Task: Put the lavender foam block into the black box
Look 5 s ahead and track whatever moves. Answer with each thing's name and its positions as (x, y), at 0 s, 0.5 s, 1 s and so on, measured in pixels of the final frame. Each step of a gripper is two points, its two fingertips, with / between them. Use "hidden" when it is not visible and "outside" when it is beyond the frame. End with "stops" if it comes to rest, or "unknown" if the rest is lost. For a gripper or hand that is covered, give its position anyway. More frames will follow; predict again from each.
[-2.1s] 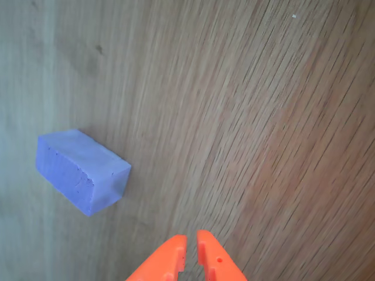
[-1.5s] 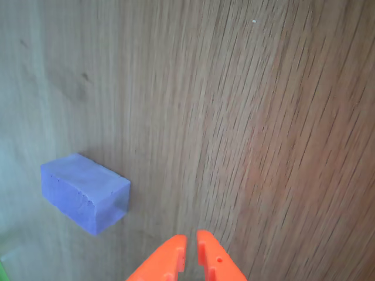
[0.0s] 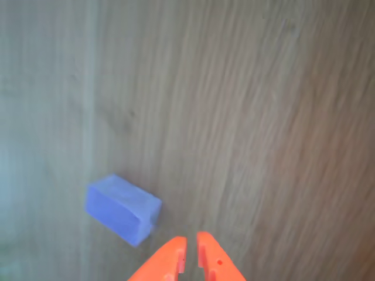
lavender foam block: (122, 209) (140, 212) (157, 215) (178, 212) (200, 196) (219, 171) (205, 156) (177, 146) (178, 127) (187, 119) (199, 118)

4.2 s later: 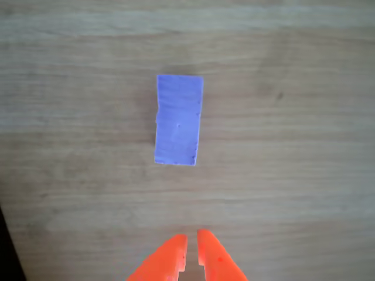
lavender foam block: (179, 120) (192, 119) (205, 118) (213, 121) (205, 144) (196, 150) (186, 152) (176, 154) (173, 170) (171, 188) (170, 206)
orange gripper: (183, 235)/(202, 230) (183, 236)/(202, 230) (183, 236)/(202, 231) (183, 236)/(202, 231) (183, 237)/(202, 232) (139, 241)/(202, 232) (83, 245)/(202, 232) (27, 250)/(202, 232) (17, 250)/(202, 232) (18, 250)/(202, 232) (22, 249)/(202, 232)

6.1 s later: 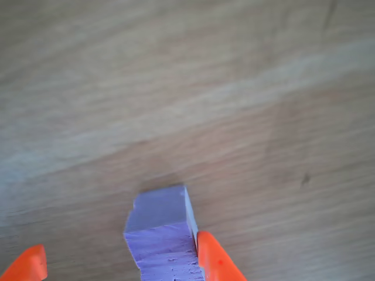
lavender foam block: (165, 242) (155, 245) (166, 245) (173, 245) (173, 245) (173, 245) (173, 245) (164, 240) (119, 219) (74, 197) (47, 184)
orange gripper: (40, 245)/(202, 232) (27, 247)/(202, 230) (97, 241)/(207, 232) (134, 238)/(210, 234) (134, 238)/(210, 234) (134, 238)/(210, 234) (134, 238)/(210, 234) (138, 237)/(209, 233) (155, 236)/(207, 232) (172, 235)/(204, 230) (183, 235)/(202, 229)

